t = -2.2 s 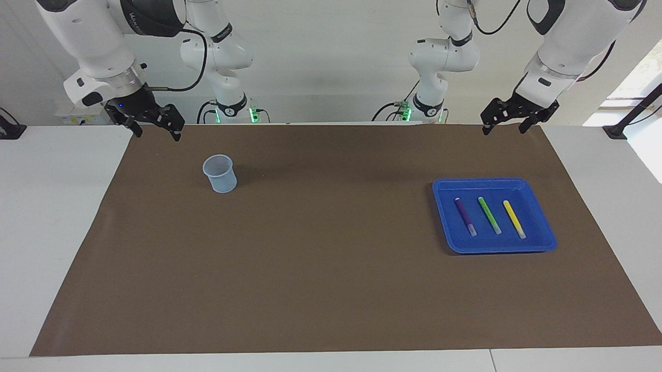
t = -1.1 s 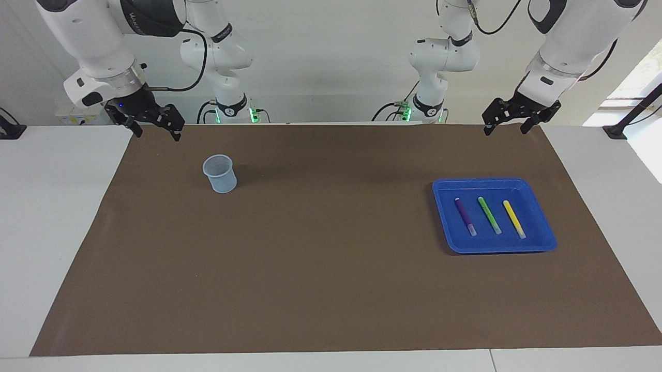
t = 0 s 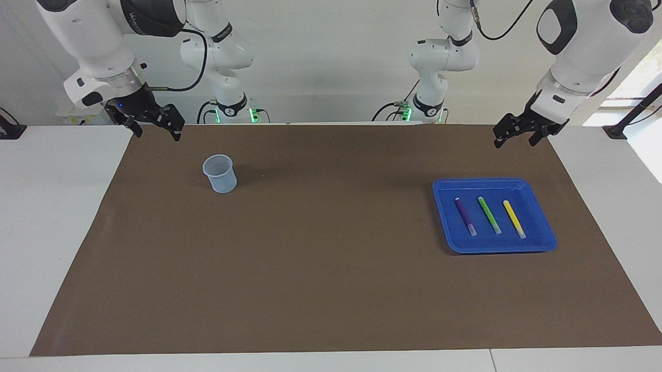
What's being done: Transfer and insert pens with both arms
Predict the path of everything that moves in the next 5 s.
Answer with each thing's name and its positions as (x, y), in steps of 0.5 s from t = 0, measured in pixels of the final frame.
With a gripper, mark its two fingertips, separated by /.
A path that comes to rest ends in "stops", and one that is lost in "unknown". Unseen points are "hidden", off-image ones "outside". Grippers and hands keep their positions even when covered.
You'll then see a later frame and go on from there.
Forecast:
yellow pen: (514, 219) (514, 219) (514, 219) (514, 219) (514, 219) (514, 219) (515, 218) (516, 207) (496, 189) (458, 168) (409, 143)
robot's left gripper: (499, 146)/(531, 144) (514, 189)/(543, 188) (505, 215)/(532, 214) (504, 219)/(526, 219) (504, 220)/(524, 219) (510, 220)/(516, 220) (513, 221)/(518, 221) (519, 208)/(523, 208) (494, 190)/(499, 189) (461, 172)/(464, 170) (405, 144)/(407, 140)

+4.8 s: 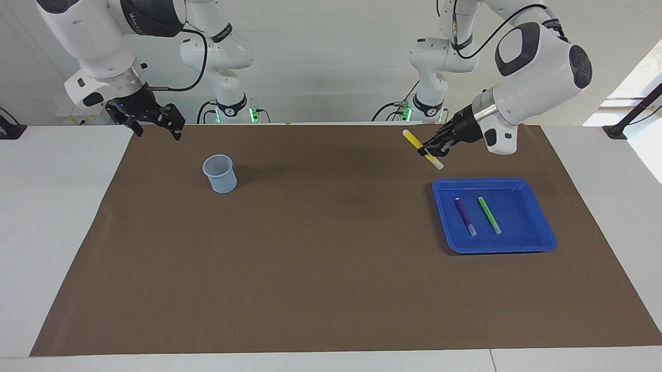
yellow pen: (423, 150) (379, 133) (344, 133) (319, 137) stops
robot's left gripper: (423, 153)/(425, 150) (367, 134)/(368, 130) (332, 135)/(332, 130) (319, 142)/(318, 137) stops
robot's right gripper: (142, 134)/(177, 137) (144, 126)/(180, 127) (182, 113)/(213, 104) (238, 111)/(263, 103) (297, 119)/(323, 110) (289, 125)/(314, 114) (296, 126)/(314, 118) (296, 132)/(312, 125) (303, 131)/(313, 126) stops

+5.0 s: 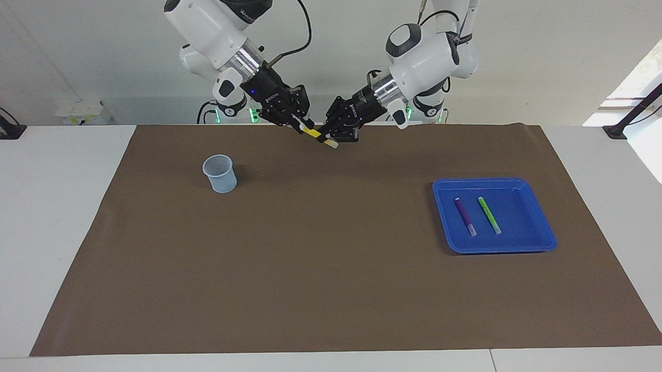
yellow pen: (319, 136) (319, 136) (317, 135) (267, 147) (219, 158) (211, 162) (213, 165) (216, 174) (220, 178) stops
robot's left gripper: (319, 140)/(318, 135) (320, 140)/(318, 135) (325, 141)/(318, 120) (333, 147)/(325, 122) (374, 160)/(379, 141) (435, 171)/(446, 156) (472, 180)/(493, 170) (487, 211)/(511, 204) (483, 223)/(507, 217) (482, 221)/(502, 218) (488, 220)/(494, 220)
robot's right gripper: (304, 131)/(313, 127) (305, 131)/(310, 129) (305, 131)/(310, 129) (252, 147)/(258, 146) (217, 158)/(224, 157) (208, 161)/(214, 159) (210, 168)/(216, 167) (207, 172)/(218, 169) (189, 158)/(220, 150) (201, 118)/(230, 103) (205, 119)/(233, 104)

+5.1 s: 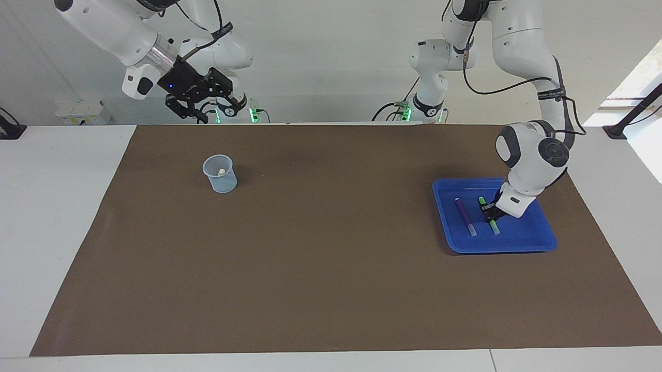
green pen: (489, 216) (490, 215) (492, 201) (450, 162) (411, 141) (366, 125) (359, 120) (358, 119) (355, 120) (354, 121) (333, 122)
robot's left gripper: (489, 220)/(494, 220) (492, 220)/(497, 219) (495, 208)/(499, 206) (454, 170)/(456, 166) (391, 138)/(392, 133) (363, 129)/(364, 124) (362, 124)/(363, 119) (360, 125)/(360, 120) (358, 125)/(358, 121) (357, 126)/(357, 121) (362, 132)/(363, 109)
robot's right gripper: (208, 120)/(236, 104) (254, 116)/(279, 105) (285, 119)/(307, 111) (298, 117)/(318, 110) (319, 111)/(340, 105) (330, 112)/(351, 105) (334, 113)/(352, 107) (337, 113)/(351, 109) (341, 113)/(348, 110) (342, 113)/(346, 112) (333, 115)/(338, 113)

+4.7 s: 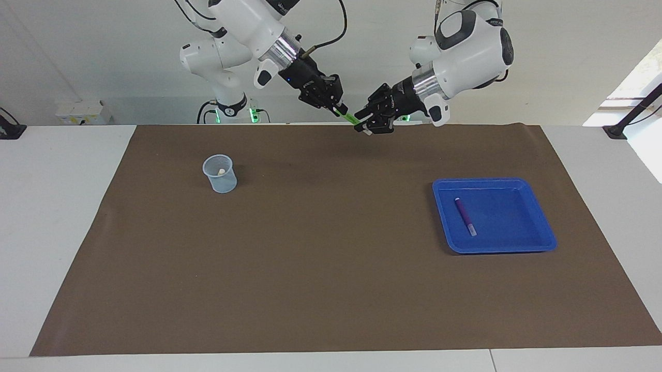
green pen: (354, 121) (317, 124) (252, 141) (220, 151) (218, 156) (218, 178) stops
purple pen: (465, 216) (465, 216) (465, 216) (465, 216) (465, 216) (465, 216) (465, 216) (464, 217) (463, 217) (463, 203) (442, 167)
robot's left gripper: (357, 129)/(357, 118) (373, 138)/(375, 115) (411, 153)/(417, 136) (453, 166)/(471, 156) (471, 198)/(495, 190) (459, 220)/(483, 213) (456, 222)/(476, 216) (459, 222)/(469, 219) (462, 221)/(467, 220) (463, 210)/(468, 208) (446, 174)/(448, 171)
robot's right gripper: (341, 113)/(346, 112) (308, 116)/(313, 115) (225, 134)/(232, 132) (213, 150)/(219, 148) (214, 154)/(220, 152) (209, 157)/(221, 153) (201, 132)/(233, 118) (222, 118)/(250, 103) (285, 118)/(306, 108) (302, 115)/(323, 107) (306, 113)/(327, 105)

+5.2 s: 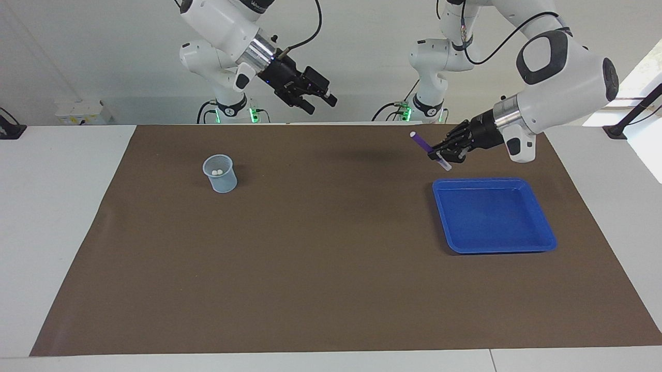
purple pen: (430, 151) (393, 130) (373, 124) (368, 122) (367, 121) (365, 121) (339, 123) (257, 140) (223, 151) (220, 158) (220, 162)
robot's left gripper: (431, 156)/(433, 152) (384, 134)/(384, 129) (373, 129)/(374, 124) (370, 127)/(370, 122) (369, 126)/(370, 121) (370, 126)/(370, 121) (377, 132)/(379, 110) (390, 138)/(397, 121) (402, 142)/(409, 125) (436, 151)/(448, 137) (474, 139)/(501, 131)
robot's right gripper: (314, 111)/(335, 104) (335, 112)/(354, 105) (345, 113)/(365, 106) (351, 113)/(366, 108) (354, 115)/(363, 112) (356, 115)/(360, 114) (338, 118)/(343, 117) (240, 137)/(246, 135) (220, 151)/(226, 149) (216, 157)/(222, 154) (209, 160)/(226, 153)

